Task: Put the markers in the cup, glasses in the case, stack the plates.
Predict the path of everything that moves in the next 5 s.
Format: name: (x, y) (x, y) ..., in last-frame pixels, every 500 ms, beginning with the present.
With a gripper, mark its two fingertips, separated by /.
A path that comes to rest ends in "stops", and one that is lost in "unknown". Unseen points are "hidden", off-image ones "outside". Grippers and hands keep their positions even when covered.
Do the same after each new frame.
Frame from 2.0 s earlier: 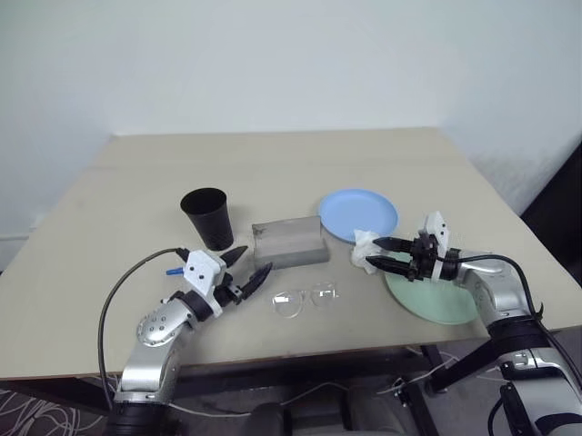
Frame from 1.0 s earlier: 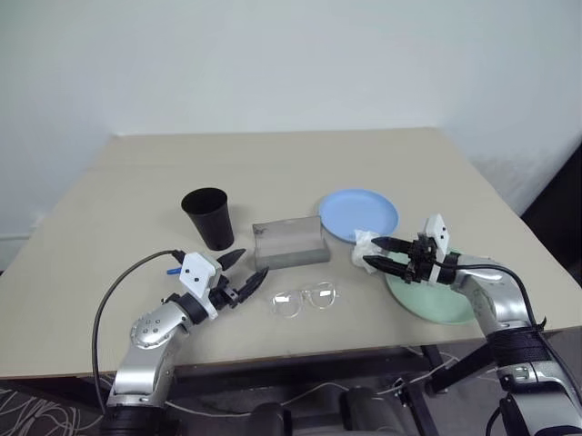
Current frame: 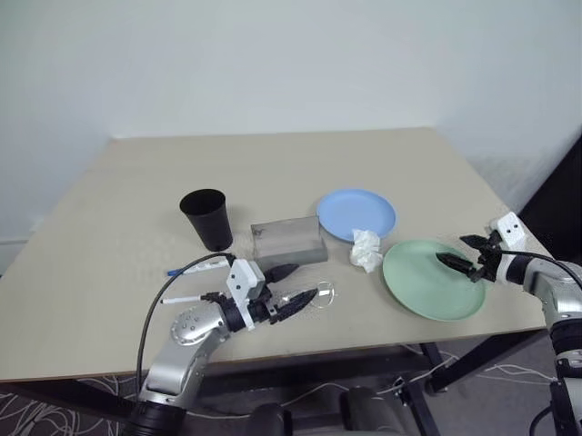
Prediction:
green plate: (435, 281) (435, 281) (431, 273) (408, 247) (384, 220) (365, 204) (353, 214) (352, 214) stops
crumpled white tissue: (366, 251) (366, 251) (366, 251) (363, 251) (360, 251) (358, 252) (358, 252) (358, 252) (358, 252) (356, 251) (353, 247)
right gripper: (459, 238)/(436, 254) (464, 245)/(440, 250) (444, 249)/(438, 251) (429, 225)/(424, 227) (413, 201)/(410, 204) (399, 182)/(396, 186) (387, 173)/(380, 175) (383, 215)/(366, 233) (369, 242)/(355, 263) (357, 244)/(342, 262) (354, 247)/(348, 253)

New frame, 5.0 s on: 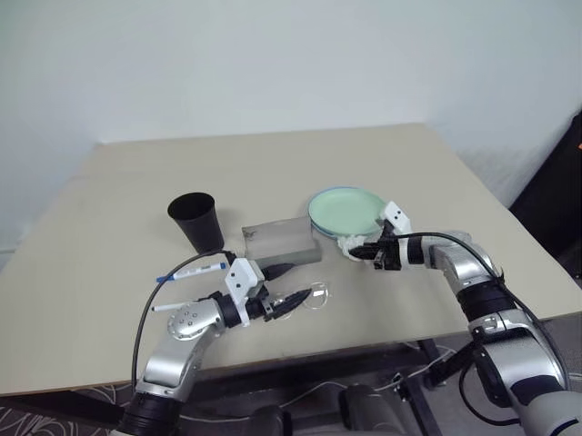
crumpled white tissue: (353, 247) (349, 224) (350, 207) (330, 213) (330, 213) (330, 213) (338, 213) stops
left gripper: (295, 264)/(312, 289) (295, 264)/(312, 289) (294, 264)/(311, 289) (291, 265)/(304, 291) (294, 272)/(298, 300) (301, 289)/(300, 306) (299, 292)/(300, 302) (304, 290)/(304, 297) (298, 258)/(297, 265) (304, 274)/(302, 291) (305, 283)/(305, 296)
right gripper: (354, 247)/(348, 253) (351, 229)/(346, 233) (356, 210)/(349, 217) (358, 209)/(347, 224) (348, 240)/(343, 261) (342, 253)/(338, 276) stops

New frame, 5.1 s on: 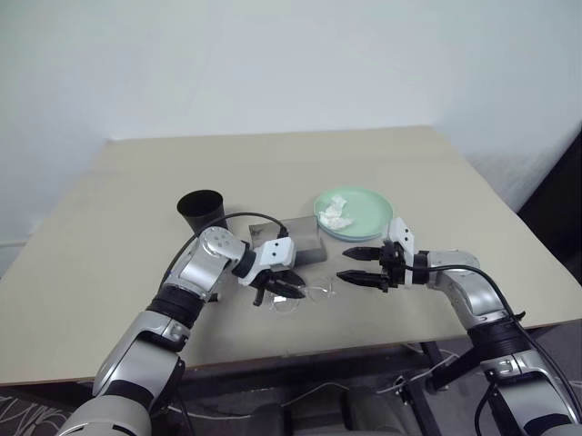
clear glasses: (302, 293) (305, 282) (300, 247) (292, 240) (292, 244) (293, 247) (293, 249) (293, 249) hidden hidden hidden
left gripper: (306, 284)/(306, 296) (306, 275)/(304, 279) (300, 238)/(298, 243) (293, 224)/(292, 229) (294, 218)/(294, 223) (296, 212)/(296, 217) (290, 216)/(290, 221) (290, 236)/(291, 241) (266, 261)/(265, 273) (221, 281)/(216, 310) (215, 290)/(209, 314)

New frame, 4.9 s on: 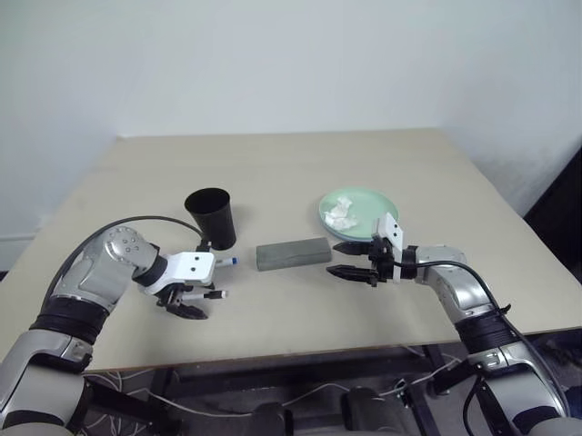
white marker with black cap: (195, 298) (197, 303) (226, 279) (230, 163) (196, 154) (205, 180) (213, 207) (217, 223) stops
left gripper: (216, 288)/(208, 317) (214, 298)/(213, 303) (242, 270)/(241, 276) (233, 146)/(238, 152) (195, 137)/(201, 141) (203, 142)/(213, 153) (211, 142)/(226, 163) (219, 195)/(228, 222) (197, 243)/(201, 264) (201, 253)/(203, 267) (205, 262)/(205, 269)

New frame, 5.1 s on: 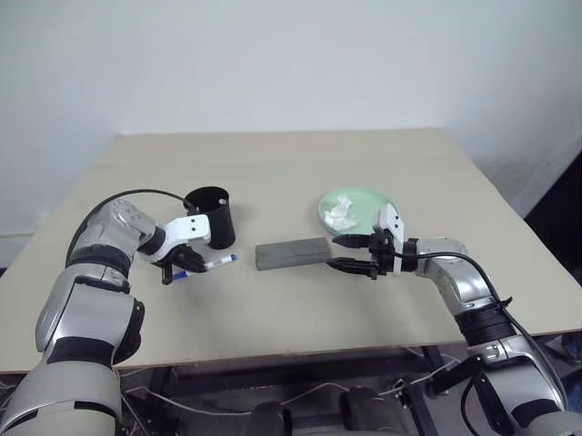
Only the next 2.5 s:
white marker with blue cap: (204, 267) (243, 179) (220, 151) (202, 176) (216, 223) (216, 223)
left gripper: (206, 264)/(206, 270) (243, 180)/(247, 186) (219, 151)/(226, 156) (198, 163)/(209, 168) (194, 159)/(222, 171) (167, 150)/(201, 169)

